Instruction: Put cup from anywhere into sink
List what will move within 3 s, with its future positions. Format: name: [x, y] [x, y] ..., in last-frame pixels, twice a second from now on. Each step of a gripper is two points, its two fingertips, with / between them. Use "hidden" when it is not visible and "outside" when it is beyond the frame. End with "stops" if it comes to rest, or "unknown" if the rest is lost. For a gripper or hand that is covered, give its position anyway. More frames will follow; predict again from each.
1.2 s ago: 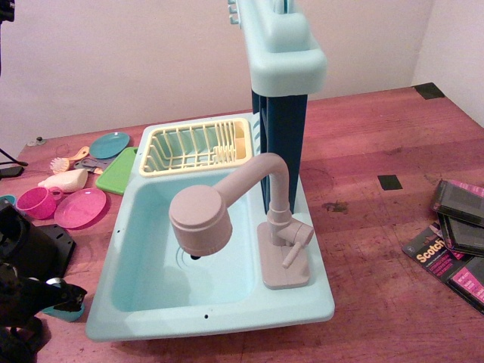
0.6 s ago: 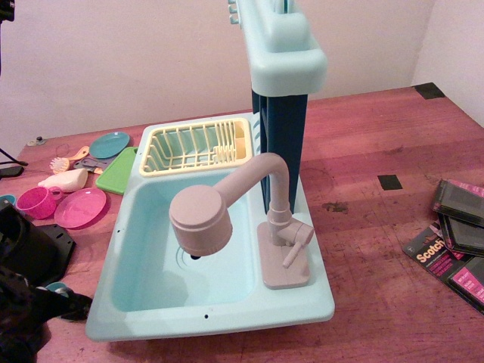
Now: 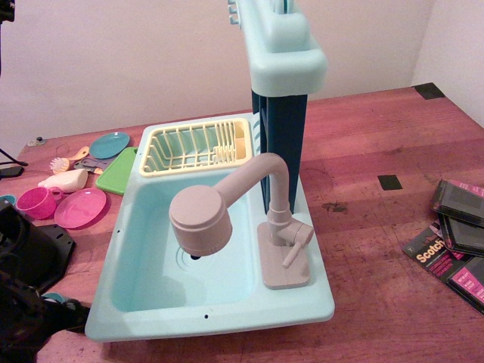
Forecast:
teal cup: [62, 312] hidden [41, 258] [49, 232] [81, 237] [117, 254] [139, 264]
black gripper: [89, 310]/[82, 330] [90, 307]/[84, 321] [67, 271]/[62, 283] [63, 226]/[56, 238] [102, 235]/[89, 244] [147, 257]/[128, 261] [175, 270]/[151, 272]

